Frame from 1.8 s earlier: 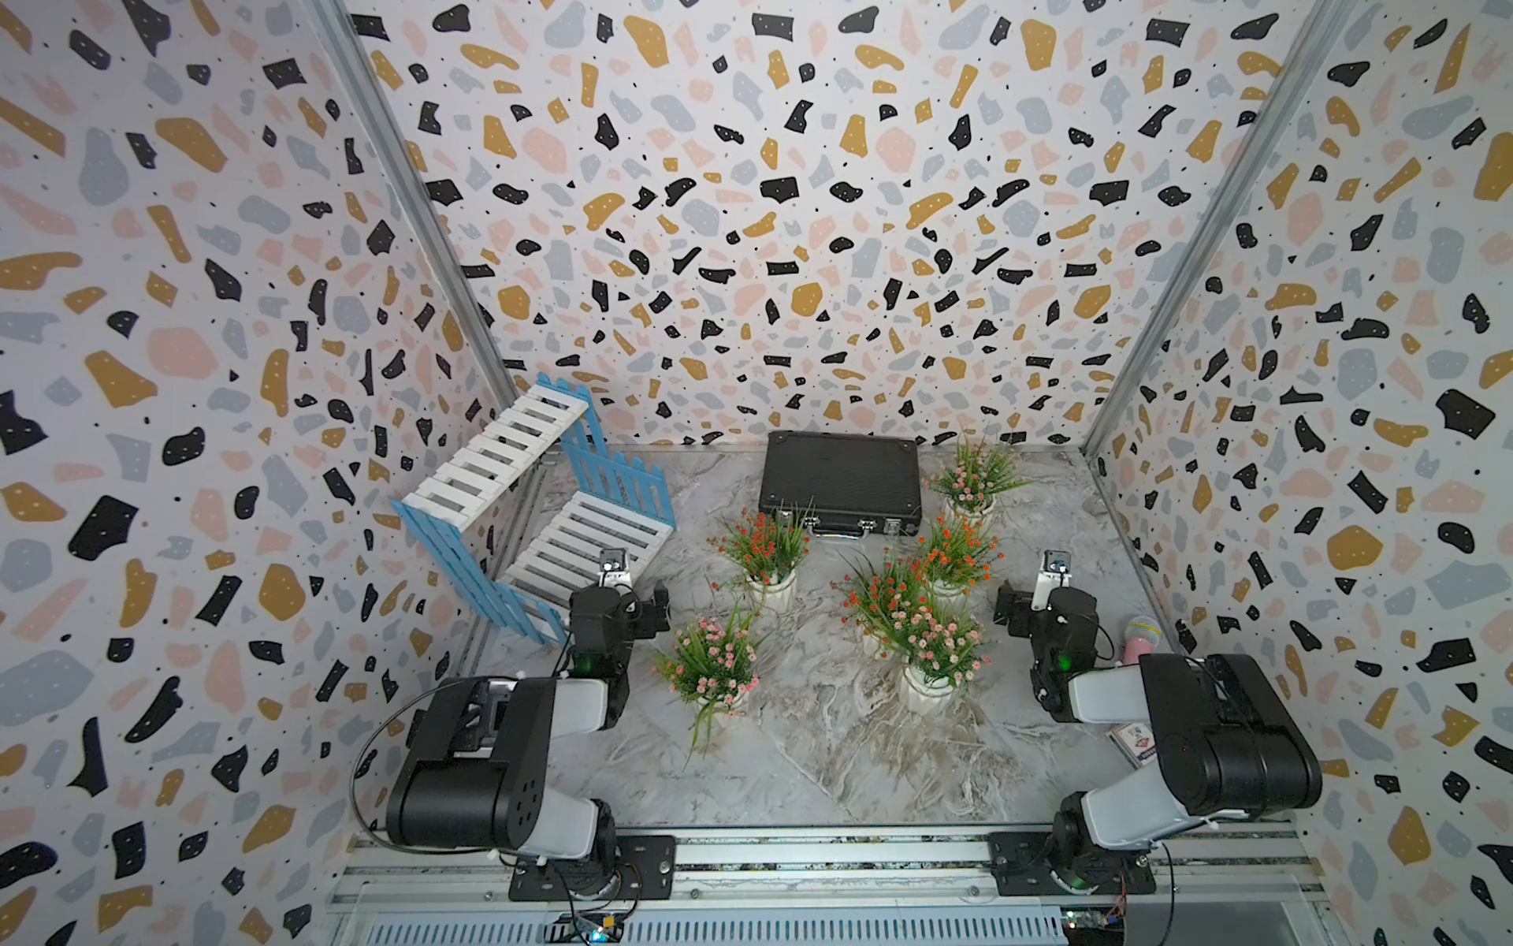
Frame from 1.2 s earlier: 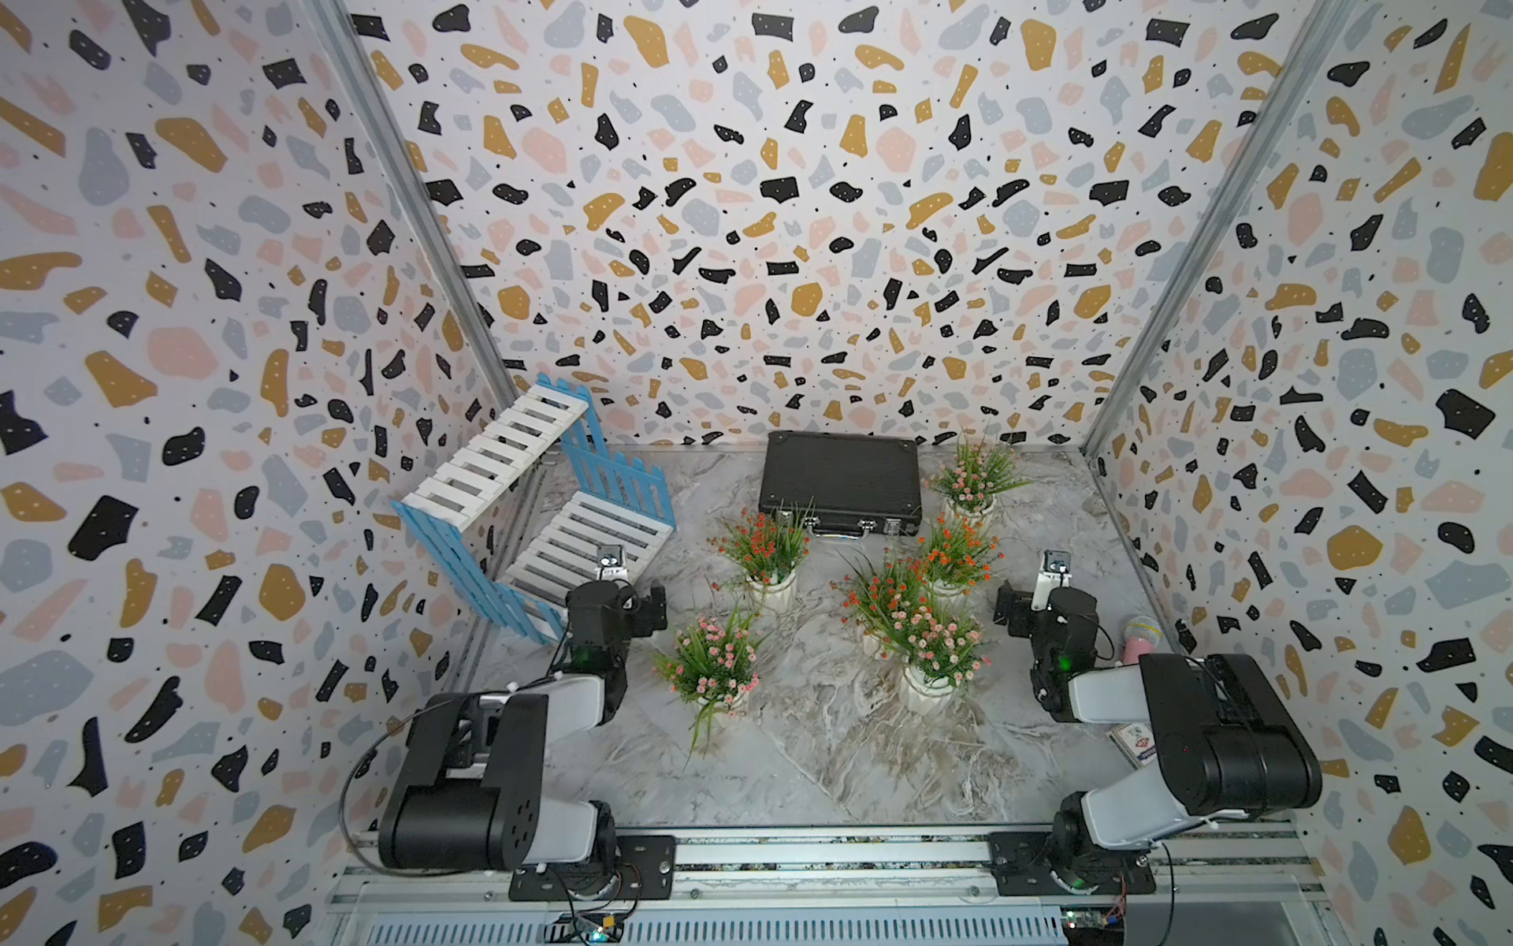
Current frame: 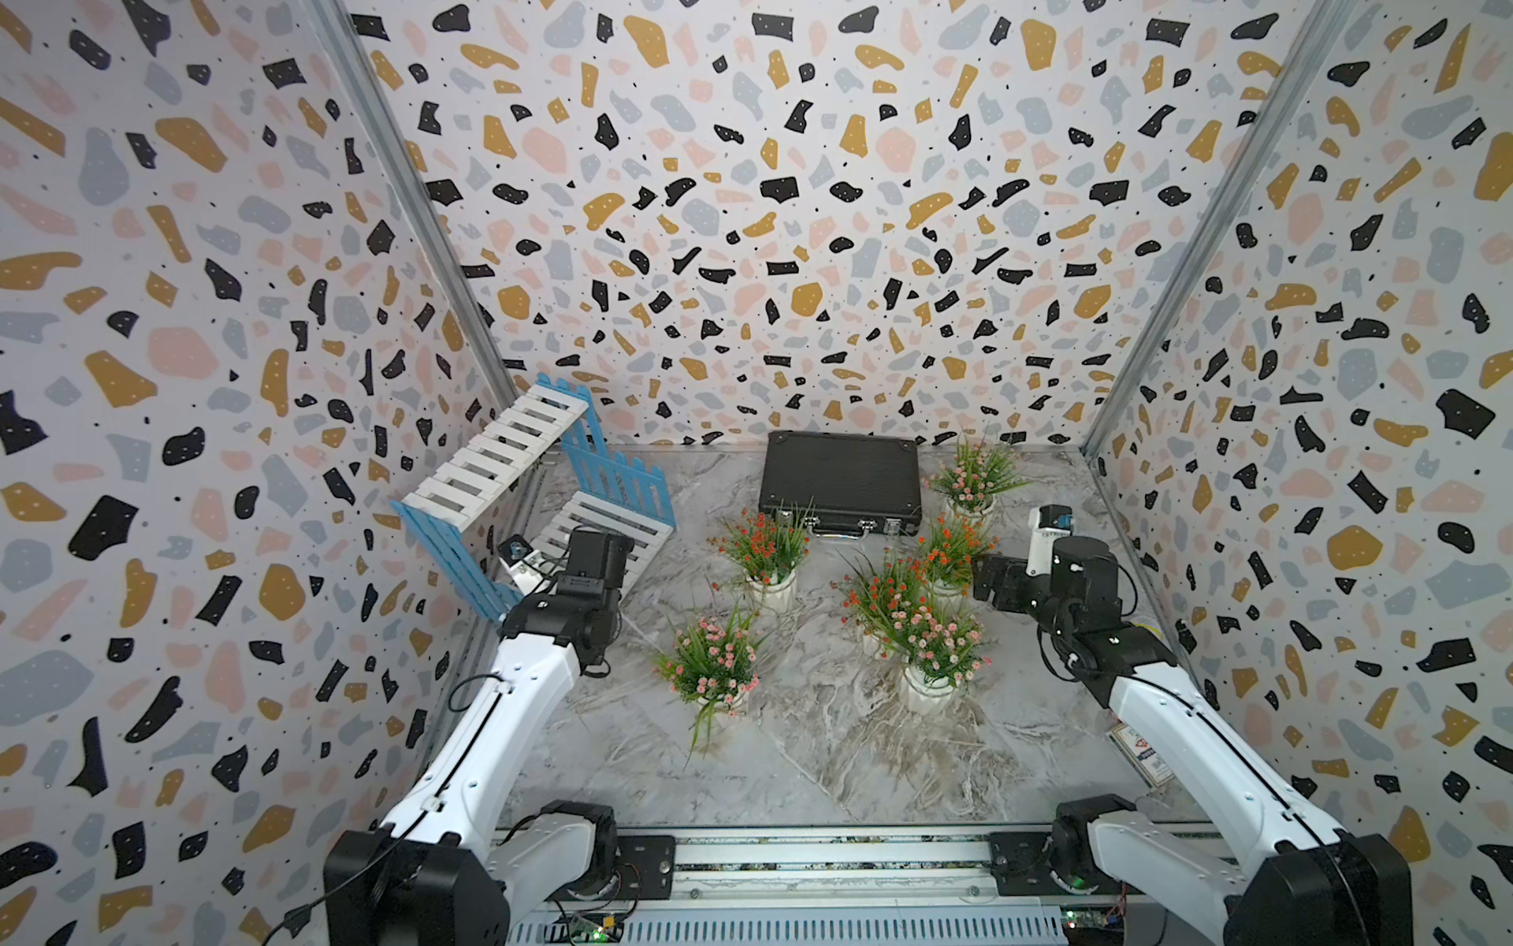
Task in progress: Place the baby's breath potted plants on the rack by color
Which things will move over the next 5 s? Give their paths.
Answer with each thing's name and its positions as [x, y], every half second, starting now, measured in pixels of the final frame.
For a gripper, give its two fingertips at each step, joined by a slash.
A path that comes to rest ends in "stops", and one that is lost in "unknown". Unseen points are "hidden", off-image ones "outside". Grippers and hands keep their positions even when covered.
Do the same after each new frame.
blue and white slatted rack: [539, 511] [539, 511] [541, 508] [562, 508] [594, 511] [618, 513] [630, 512] [643, 511] stops
robot's left gripper: [519, 634]/[575, 589] [517, 637]/[559, 598] [537, 605]/[540, 603] [541, 602]/[542, 601] [563, 601]/[564, 600] [584, 595]/[586, 594] [598, 598]/[611, 591] [584, 620]/[629, 595] [576, 601]/[638, 567] stops
robot's right gripper: [975, 559]/[1031, 567] [954, 568]/[993, 570] [951, 568]/[990, 569] [951, 566]/[992, 567] [951, 556]/[992, 556] [880, 573]/[920, 555] [827, 627]/[865, 594] [794, 680]/[832, 630] [754, 738]/[787, 678] [720, 726]/[755, 669] [698, 711]/[735, 656]

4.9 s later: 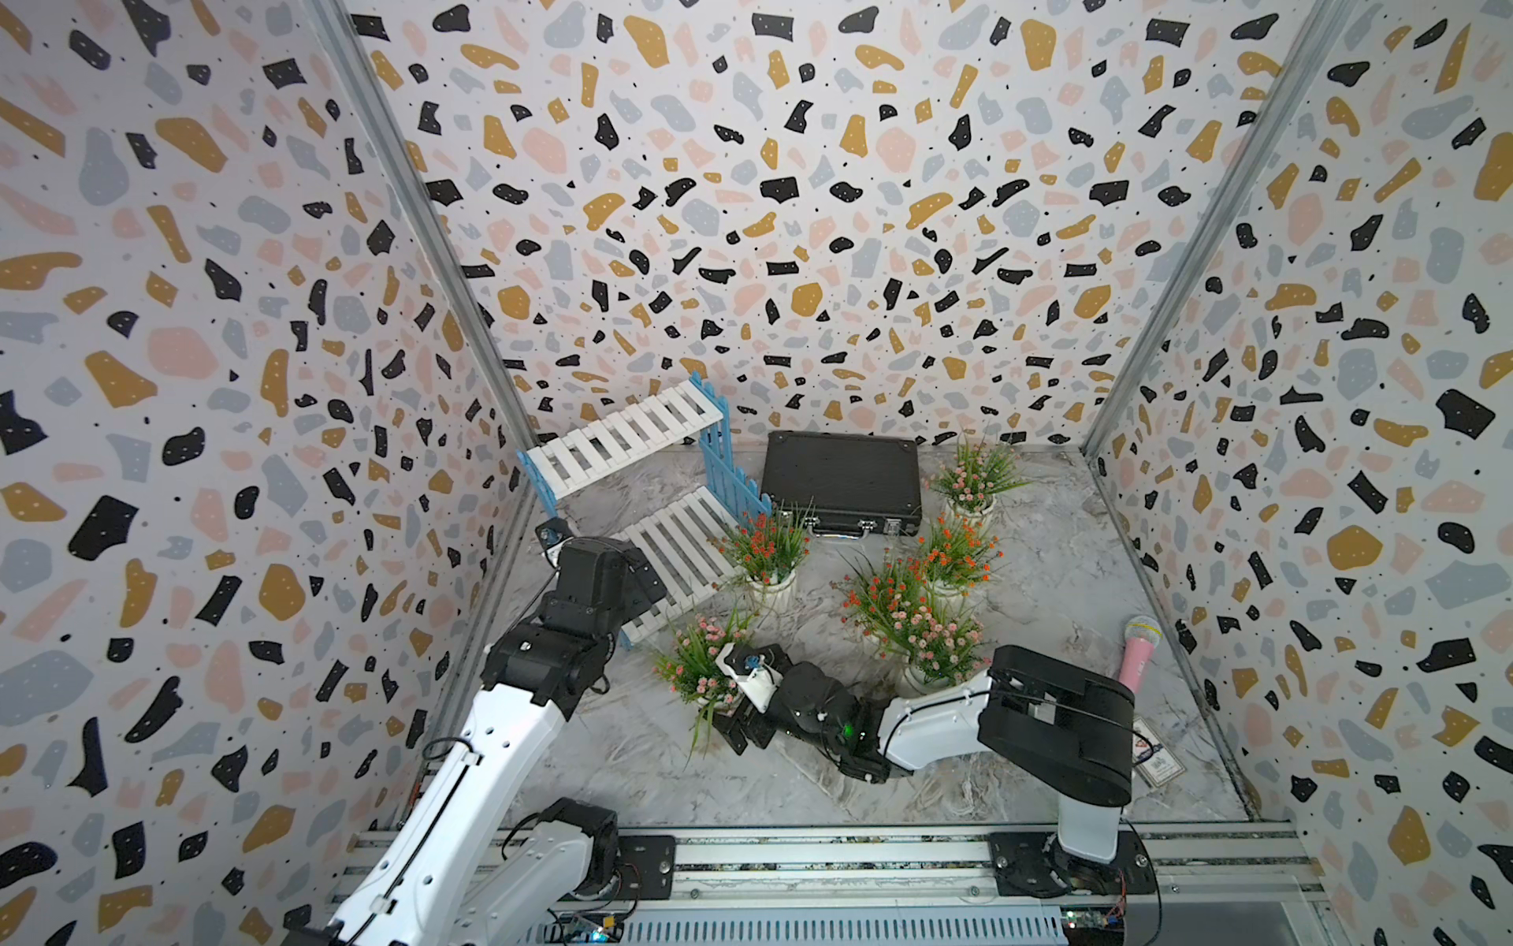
pink potted baby's breath: [709, 667] [704, 670] [702, 673] [695, 662] [675, 627] [661, 586] [637, 558] [617, 547] stops
robot's left gripper: [580, 600]/[642, 565] [580, 600]/[642, 565] [577, 598]/[640, 562] [569, 582]/[635, 549] [554, 584]/[625, 552] [540, 583]/[612, 550] [546, 587]/[620, 558] [555, 597]/[628, 571] [556, 602]/[630, 576] [560, 599]/[632, 575] [596, 603]/[664, 583]
robot's right gripper: [701, 713]/[738, 658] [688, 704]/[726, 651] [688, 699]/[721, 653] [690, 709]/[721, 661] [642, 668]/[675, 619] [650, 610]/[683, 572] [625, 584]/[655, 547] [603, 578]/[631, 541] [605, 582]/[636, 537] [634, 574]/[669, 528] [729, 594]/[773, 551]

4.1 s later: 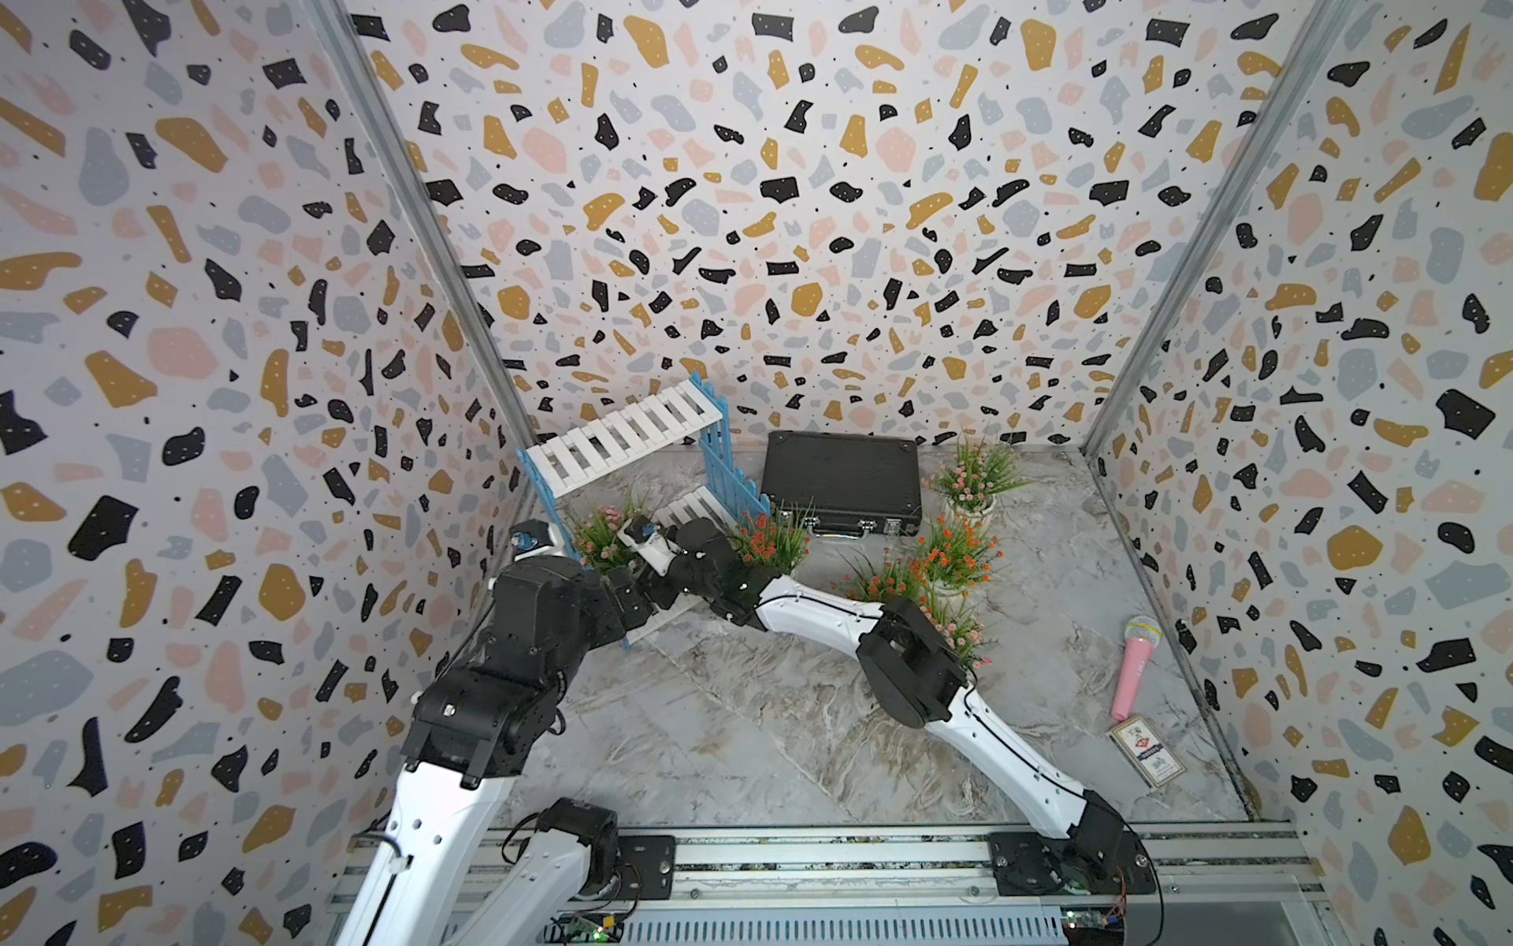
pink potted baby's breath: [934, 650] [934, 650] [934, 650] [934, 650] [934, 650] [934, 650] [939, 649] [952, 645] [963, 640] [972, 633] [972, 626]
robot's left gripper: [557, 601]/[630, 576] [562, 598]/[634, 574] [608, 602]/[675, 585] [746, 617]/[808, 641] [852, 663]/[898, 718] [898, 686]/[935, 745] [909, 666]/[948, 721] [922, 647]/[963, 701] [945, 637]/[986, 690] [956, 630]/[999, 679] [948, 617]/[993, 662]
robot's right gripper: [610, 585]/[642, 541] [647, 579]/[682, 533] [758, 582]/[806, 541] [951, 542]/[1016, 542] [1009, 592]/[1059, 623] [993, 613]/[1037, 645] [993, 626]/[1037, 659] [1000, 629]/[1045, 661] [1008, 625]/[1055, 656] [1020, 624]/[1071, 656] [1026, 620]/[1078, 652]

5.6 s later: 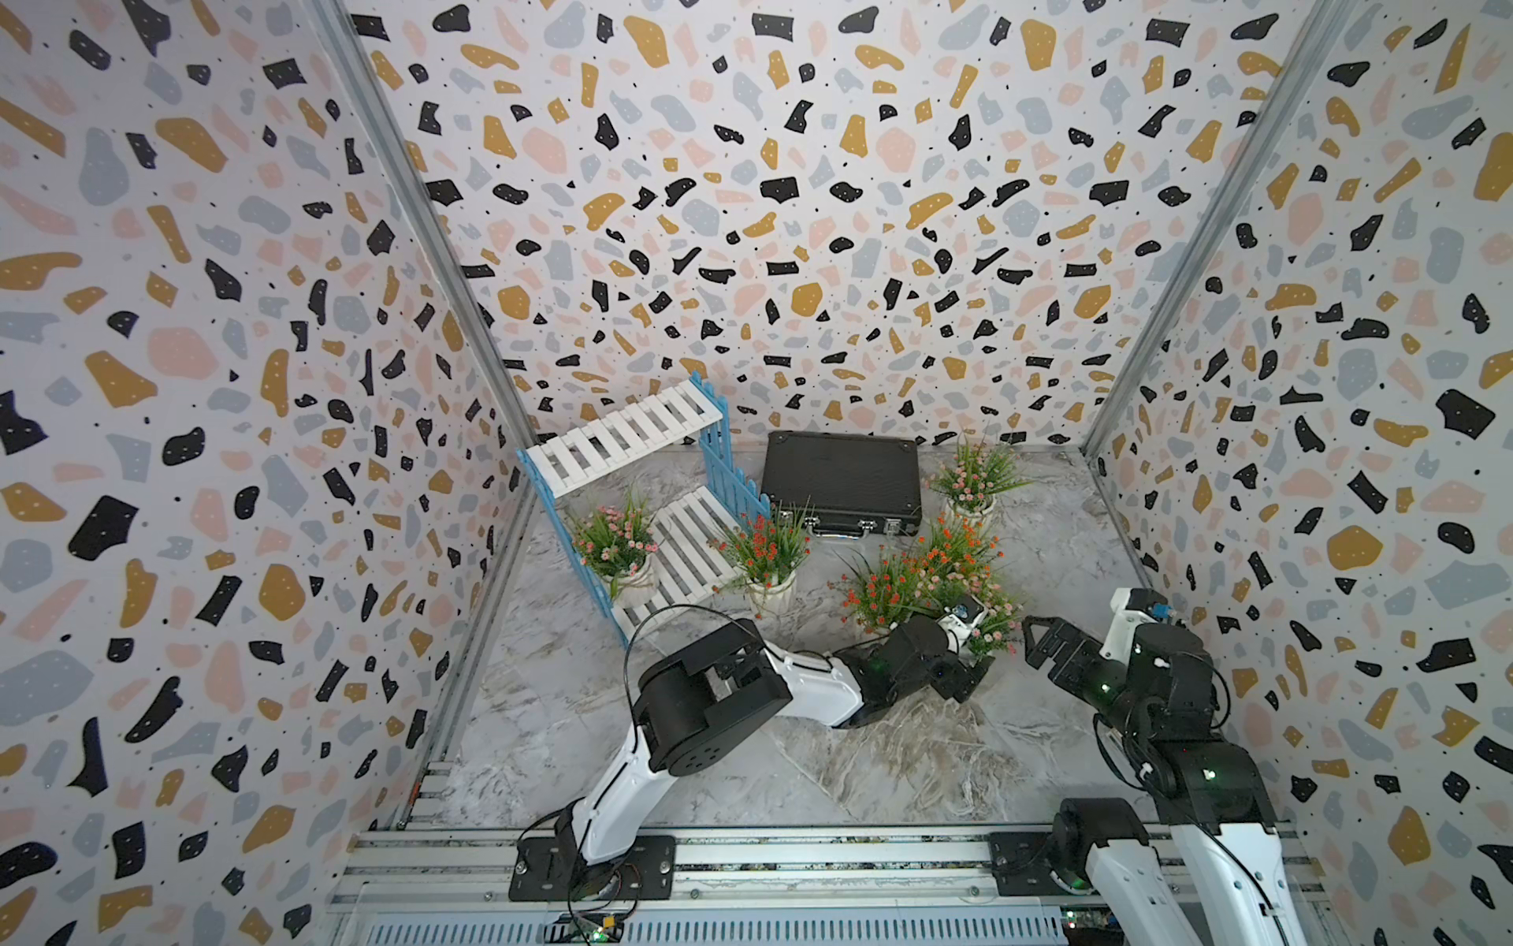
pink potted baby's breath: [969, 624] [967, 636] [945, 664] [876, 635] [755, 554] [691, 497] [676, 470] [683, 464] [685, 464] [680, 473] [676, 478]
robot's left gripper: [952, 620]/[992, 659] [945, 633]/[983, 673] [921, 662]/[959, 709] [858, 638]/[906, 681] [713, 574]/[771, 589] [673, 520]/[732, 522] [668, 493]/[723, 492] [678, 482]/[730, 481] [673, 484]/[723, 482] [664, 497]/[712, 491] [662, 498]/[712, 488]

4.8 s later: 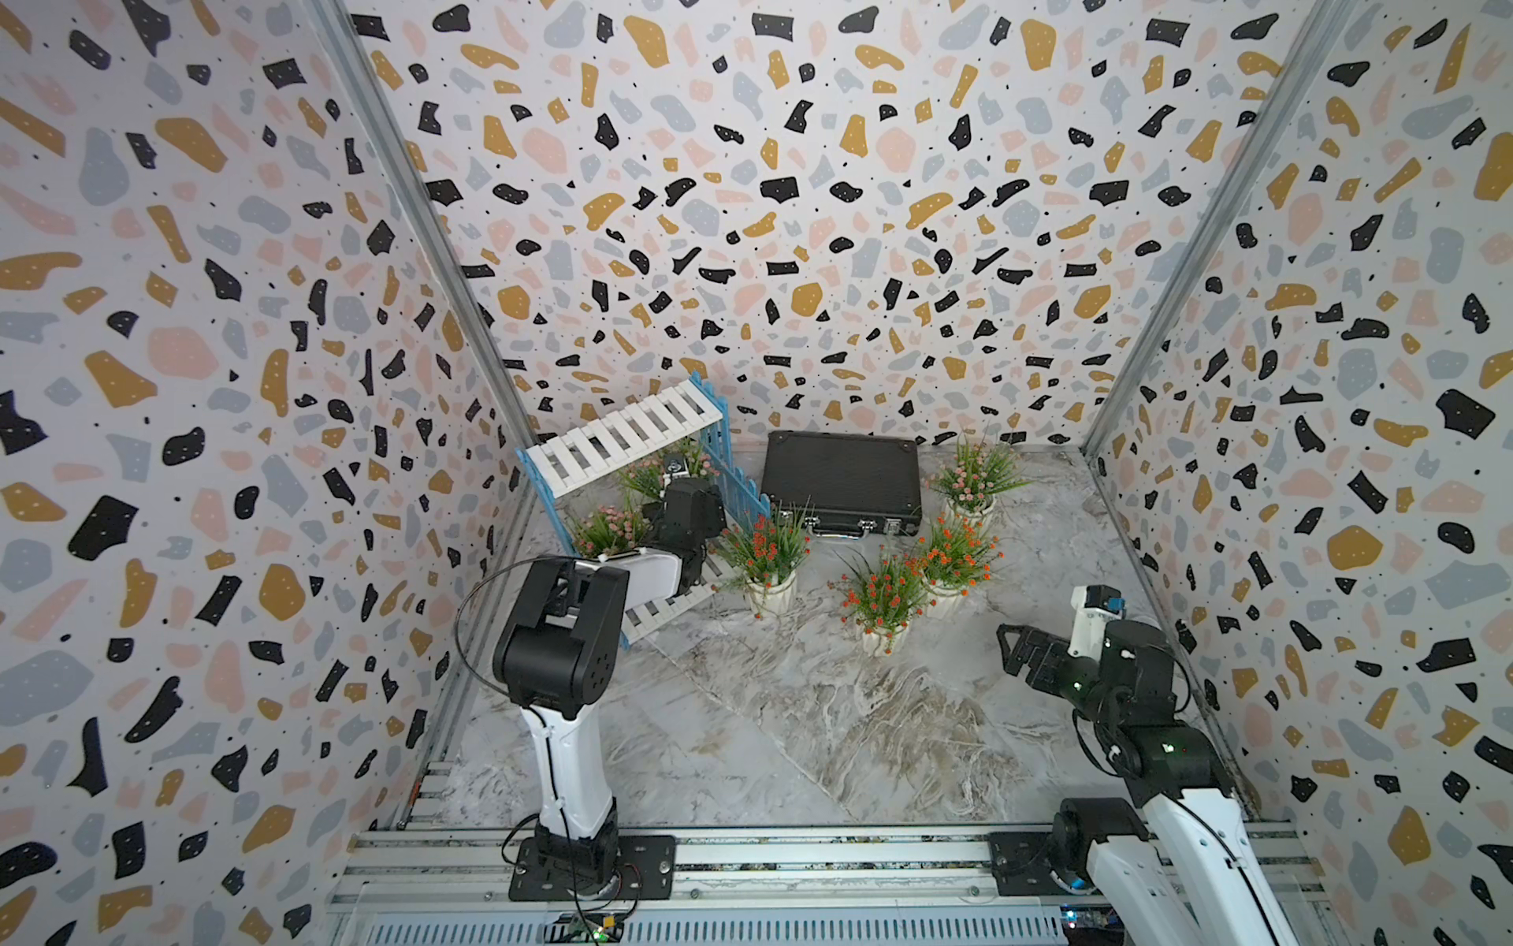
pink potted baby's breath: [974, 480] [974, 480] [974, 480] [974, 480] [974, 480] [974, 480] [972, 480] [968, 478] [965, 473] [974, 488] [996, 524]
robot's left gripper: [662, 504]/[708, 496] [657, 492]/[710, 479] [661, 500]/[717, 489] [697, 496]/[759, 494] [721, 538]/[785, 544] [721, 545]/[785, 551] [724, 550]/[787, 556] [730, 553]/[792, 561] stops
robot's right gripper: [1000, 630]/[1052, 649] [997, 630]/[1050, 649] [995, 606]/[1050, 629] [1011, 541]/[1047, 573] [1001, 525]/[1038, 553] [968, 540]/[1014, 549] [956, 527]/[1003, 529] [946, 511]/[992, 507] [940, 500]/[986, 495] [950, 508]/[995, 502] [978, 543]/[1030, 542]

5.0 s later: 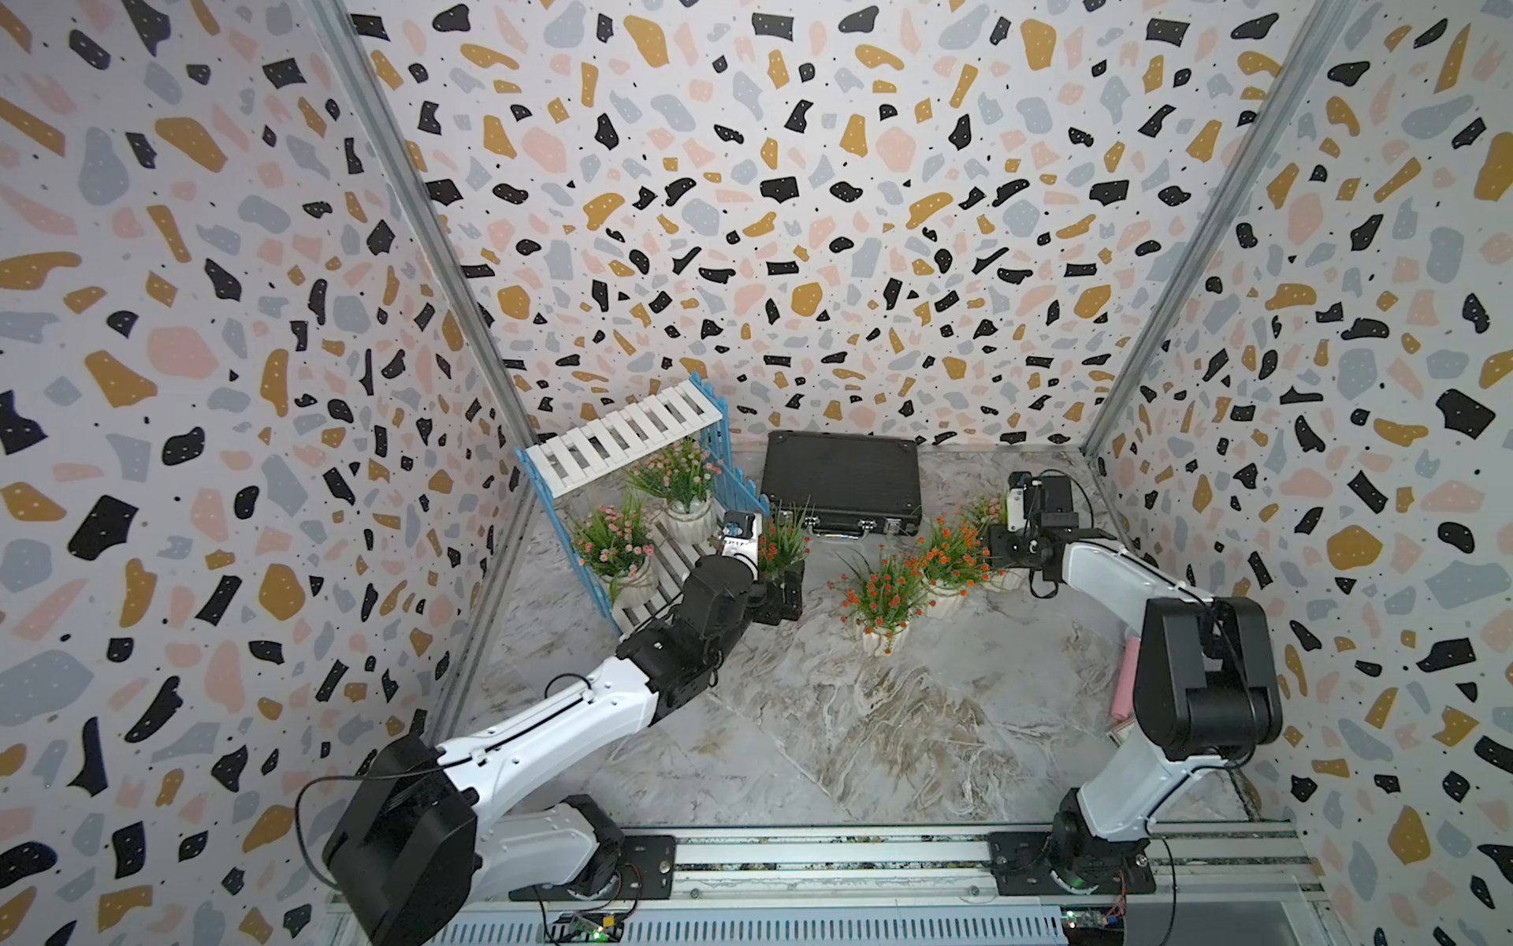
pink potted baby's breath: [998, 527] [1031, 542] [995, 560] [884, 604] [791, 636] [715, 641] [684, 641] [680, 643] [677, 643] [672, 642] [664, 639]
robot's left gripper: [740, 555]/[801, 565] [743, 557]/[804, 568] [738, 552]/[801, 562] [703, 536]/[771, 539] [631, 544]/[705, 538] [607, 563]/[683, 554] [601, 569]/[677, 559] [580, 577]/[650, 555] stops
robot's right gripper: [981, 544]/[1032, 544] [1012, 549]/[1068, 555] [971, 577]/[1026, 571] [868, 630]/[916, 600] [775, 685]/[815, 644] [695, 661]/[733, 622] [681, 665]/[717, 625] [687, 686]/[724, 637] [692, 688]/[725, 639] [679, 678]/[707, 634] [672, 679]/[703, 629]

